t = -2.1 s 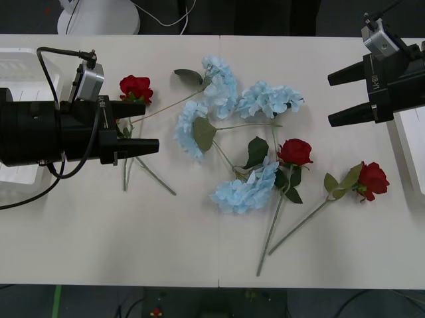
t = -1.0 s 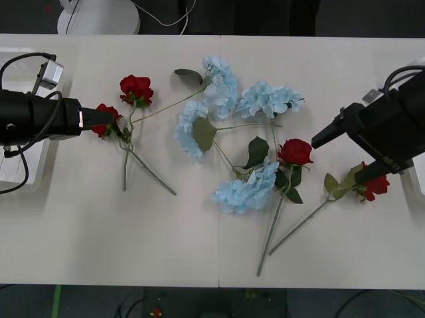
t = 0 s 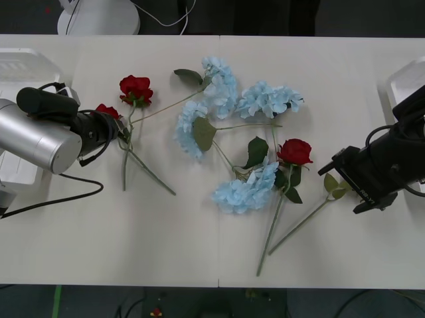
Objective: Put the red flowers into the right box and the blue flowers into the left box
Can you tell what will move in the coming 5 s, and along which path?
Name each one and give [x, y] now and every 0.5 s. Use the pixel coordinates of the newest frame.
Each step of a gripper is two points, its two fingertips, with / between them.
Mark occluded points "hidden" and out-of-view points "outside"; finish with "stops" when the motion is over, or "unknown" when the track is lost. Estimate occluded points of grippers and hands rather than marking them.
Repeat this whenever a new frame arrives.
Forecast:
red rose with light green leaves: [127, 142] [127, 142] [127, 142] [127, 142] [121, 154] [124, 122] [140, 95] [169, 97] [200, 104] [231, 111] [232, 106]
red rose with bare stem: [133, 121] [133, 121] [133, 121] [133, 122] [130, 122] [148, 121] stops
robot's left gripper: [120, 126]/[88, 143] [111, 135]/[82, 153] [115, 128]/[86, 145] [118, 135]/[94, 148] [108, 143]/[108, 143] [122, 109]/[122, 109] [141, 72]/[141, 72] [158, 83]/[158, 83] [205, 82]/[204, 82] [234, 93]/[233, 93] [235, 79]/[235, 79]
robot's right gripper: [323, 174]/[354, 208] [325, 185]/[355, 213] [310, 193]/[338, 217] [310, 197]/[338, 221] [307, 199]/[336, 221] [313, 203]/[332, 217] [322, 210]/[323, 210] [334, 191]/[335, 192] [392, 120]/[393, 121] outside outside

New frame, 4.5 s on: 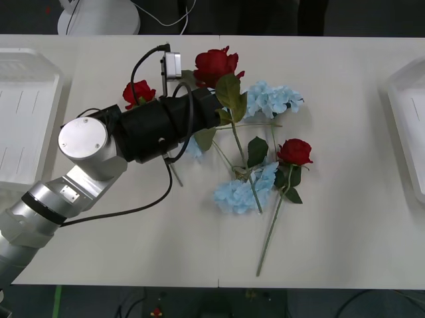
red rose with light green leaves: [231, 111] [232, 106] [232, 101] [233, 96] [233, 96] [233, 96] [233, 96] [233, 96] [233, 94] [231, 92] [232, 87]
robot's left gripper: [234, 93]/[233, 93] [235, 79]/[235, 79] [236, 74]/[236, 74] [236, 74]/[236, 74] [236, 74]/[235, 74] [235, 74]/[235, 74] [235, 74]/[235, 74] [235, 74]/[235, 74] [235, 73]/[235, 73] [239, 70]/[231, 75] [240, 66]/[229, 75]
robot's right gripper: outside outside outside [417, 102]/outside [371, 137]/[391, 132] [341, 161]/[347, 151] [294, 182]/[300, 169] [265, 181]/[272, 171] [267, 178]/[267, 178] stops

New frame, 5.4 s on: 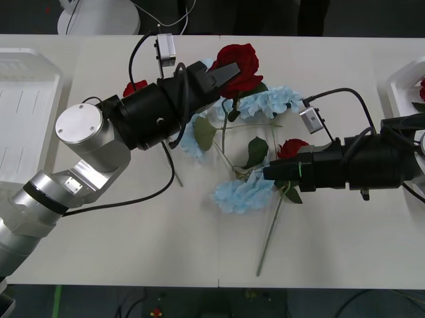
red rose with light green leaves: [234, 87] [236, 85] [217, 79] [205, 81] [204, 93] [203, 101] stops
red rose with bare stem: [151, 122] [151, 122] [151, 122] [151, 122] [151, 122] [151, 122] [151, 122] [151, 122] [152, 122] [154, 121] [154, 88]
red rose with dark leaves: [286, 191] [286, 191] [286, 191] [286, 191] [286, 191] [286, 191] [286, 191] [286, 191] [287, 192] [293, 196] [303, 171]
robot's left gripper: [237, 66]/[232, 72] [236, 61]/[232, 68] [219, 49]/[203, 68] [195, 106]/[169, 97] [164, 113]/[144, 106] [110, 104]/[89, 118] [141, 99]/[112, 117] [167, 107]/[138, 123] [156, 120]/[146, 126] [156, 120]/[156, 120] [162, 82]/[162, 82]
robot's right gripper: [263, 171]/[269, 166] [267, 166]/[280, 154] [254, 146]/[274, 132] [249, 140]/[270, 120] [260, 150]/[275, 132] [262, 165]/[289, 176] [263, 181]/[296, 195] [272, 183]/[304, 196] [274, 184]/[306, 195] [289, 189]/[293, 190] [297, 172]/[297, 172]

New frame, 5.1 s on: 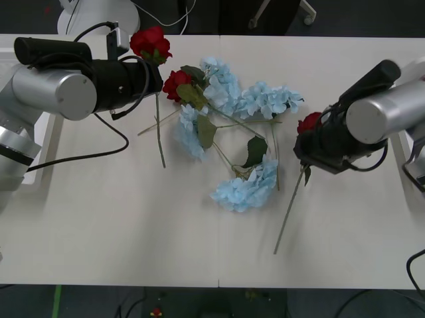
red rose with bare stem: [153, 83] [179, 75] [205, 67] [225, 63] [244, 60] [255, 58] stops
red rose with dark leaves: [304, 167] hidden hidden hidden hidden [422, 97] hidden hidden hidden hidden hidden
robot's left gripper: [159, 80]/[159, 80] [156, 68]/[156, 68] [206, 55]/[206, 56] [260, 54]/[259, 54] [265, 52]/[264, 52] stops
robot's right gripper: [304, 161]/[305, 161] outside outside outside outside outside [363, 139]/[379, 132] [343, 131]/[348, 125] [296, 147]/[301, 138] [274, 143]/[279, 140] [272, 140]/[272, 140]

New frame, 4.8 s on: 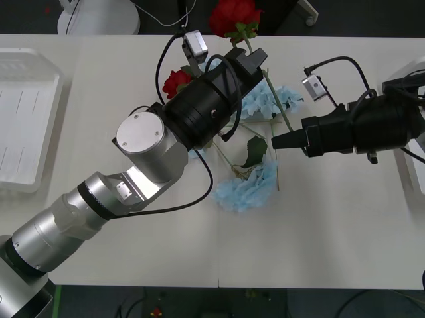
red rose with bare stem: [254, 57] [260, 56] [262, 55] [360, 48] [420, 43] hidden hidden [422, 97] stops
robot's left gripper: [263, 51]/[263, 51] [267, 44]/[258, 57] [270, 37]/[250, 63] [204, 61]/[192, 77] [139, 88]/[124, 96] [131, 107]/[104, 111] [170, 82]/[152, 107] [195, 68]/[178, 98] [206, 74]/[187, 100] [193, 95]/[179, 111] [187, 108]/[187, 108]
robot's right gripper: [272, 142]/[273, 142] [271, 136]/[271, 136] [271, 134]/[272, 134] [348, 118]/[348, 118] outside outside outside outside outside [395, 106]/outside [319, 103]/[351, 116]

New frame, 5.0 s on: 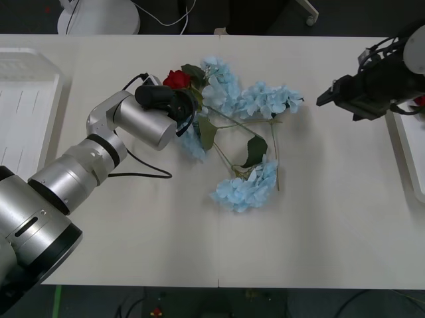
red rose with light green leaves: [204, 99] [204, 99] [204, 99] [204, 99] [206, 100] [209, 101] [209, 101] [203, 97] [203, 106] [157, 115] [156, 115]
blue hydrangea: [203, 91] [204, 90] [204, 90] [204, 90] [204, 90] [204, 89] [204, 89] [195, 84] [186, 99] [142, 114] [142, 117]
blue hydrangea: [271, 118] [271, 118] [271, 118] [271, 118] [273, 115] [274, 112] [313, 56] [272, 28] [242, 21] [228, 22] [222, 24]
blue hydrangea: [210, 130] [210, 130] [210, 130] [210, 130] [210, 130] [210, 130] [210, 130] [210, 129] [212, 134] [197, 134] [197, 134]
robot's left gripper: [187, 108]/[187, 108] [194, 99]/[187, 104] [168, 113]/[142, 107] [142, 110]/[120, 94] [152, 117]/[132, 101] [163, 123]/[146, 109] [158, 123]/[154, 120] [156, 123]/[156, 123] [147, 140]/[147, 140] [101, 159]/[100, 158] [133, 163]/[112, 150]
robot's right gripper: [319, 103]/[351, 116] [269, 121]/[302, 130] [259, 130]/[291, 137] [260, 134]/[287, 139] [267, 133]/[276, 135] [269, 129]/[269, 129] [307, 79]/[308, 79] [268, 43]/[268, 43] [241, 37]/[241, 37] [226, 38]/[227, 38] [215, 45]/[215, 45]

